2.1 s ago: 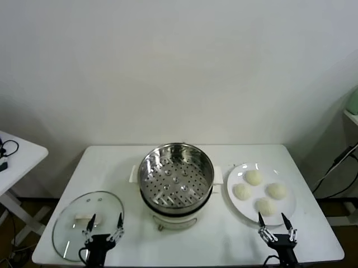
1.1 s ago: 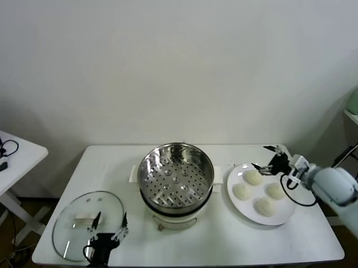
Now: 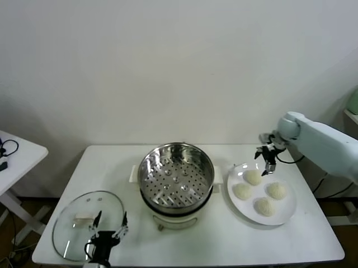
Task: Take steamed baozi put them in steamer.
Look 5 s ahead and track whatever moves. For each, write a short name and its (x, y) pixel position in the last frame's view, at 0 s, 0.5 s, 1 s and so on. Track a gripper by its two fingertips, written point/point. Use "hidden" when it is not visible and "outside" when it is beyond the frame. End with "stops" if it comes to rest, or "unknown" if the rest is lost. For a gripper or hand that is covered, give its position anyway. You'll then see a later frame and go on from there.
white baozi: (253, 178) (253, 177) (252, 176) (246, 161) (219, 141) (185, 148) (175, 157) (174, 159) stops
robot's left gripper: (100, 213)/(124, 213) (100, 216)/(123, 215) (98, 215)/(122, 214) (97, 215)/(121, 215) (96, 215)/(121, 215) (94, 214)/(119, 214) (95, 215)/(120, 214) (95, 215)/(119, 214) (96, 214)/(121, 214) (98, 215)/(122, 216) (97, 220)/(122, 220)
robot's right gripper: (253, 161)/(259, 178) (251, 168)/(258, 184) (251, 171)/(257, 183) (249, 149)/(258, 162) (205, 131)/(219, 142) (171, 147)/(187, 152) (166, 157)/(181, 160) (165, 152)/(185, 157) (207, 144)/(229, 152) (230, 157)/(243, 175) (240, 172)/(246, 191)

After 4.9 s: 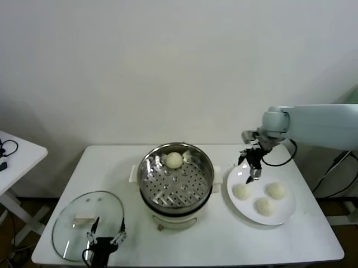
white baozi: (242, 192) (242, 192) (242, 189) (242, 181) (218, 154) (172, 159) (157, 172) (151, 178) stops
robot's left gripper: (98, 219)/(122, 219) (97, 222)/(121, 222) (97, 222)/(121, 222) (97, 221)/(121, 221) (100, 219)/(124, 220) (102, 217)/(126, 219) (103, 216)/(127, 218) (103, 216)/(127, 218) (105, 215)/(130, 217) (107, 217)/(131, 219) (106, 219)/(130, 221)
robot's right gripper: (239, 168)/(246, 187) (242, 178)/(248, 197) (241, 185)/(245, 200) (241, 175)/(246, 189) (216, 146)/(221, 162) (169, 154)/(174, 170) (152, 169)/(157, 184) (152, 167)/(160, 187) (221, 154)/(232, 175) (262, 179)/(272, 201) (265, 192)/(274, 213)

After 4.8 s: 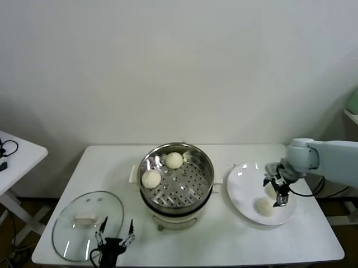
white baozi: (266, 207) (265, 206) (264, 203) (258, 189) (228, 167) (191, 180) (182, 189) (173, 197) stops
robot's left gripper: (106, 219)/(130, 220) (107, 219)/(130, 221) (106, 219)/(130, 221) (107, 220)/(131, 222) (106, 222)/(130, 225) (105, 222)/(129, 224) (102, 224)/(127, 225) (103, 224)/(127, 225) (106, 223)/(130, 225) (106, 223)/(130, 224) (104, 226)/(129, 227)
robot's right gripper: (264, 188)/(273, 209) (264, 195)/(272, 215) (263, 198)/(269, 216) (256, 182)/(264, 198) (220, 161)/(236, 176) (180, 180)/(200, 185) (165, 199)/(184, 200) (168, 194)/(192, 194) (221, 152)/(243, 164) (271, 160)/(284, 178) (280, 176)/(290, 195)

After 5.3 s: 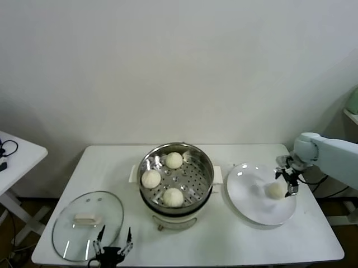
white baozi: (276, 191) (275, 185) (268, 177) (234, 159) (206, 165) (196, 174) stops
robot's left gripper: (104, 227)/(128, 228) (104, 227)/(128, 228) (105, 225)/(129, 227) (107, 222)/(131, 224) (106, 216)/(130, 218) (102, 217)/(127, 218) (102, 216)/(127, 217) (102, 217)/(126, 218) (103, 214)/(128, 216) (105, 213)/(129, 214) (104, 211)/(129, 212)
robot's right gripper: (276, 180)/(285, 198) (274, 184)/(281, 200) (269, 173)/(276, 187) (236, 151)/(242, 167) (204, 157)/(209, 174) (193, 168)/(198, 184) (190, 167)/(196, 187) (198, 147)/(200, 169) (212, 123)/(203, 143) (235, 118)/(216, 131) (269, 175)/(247, 179)

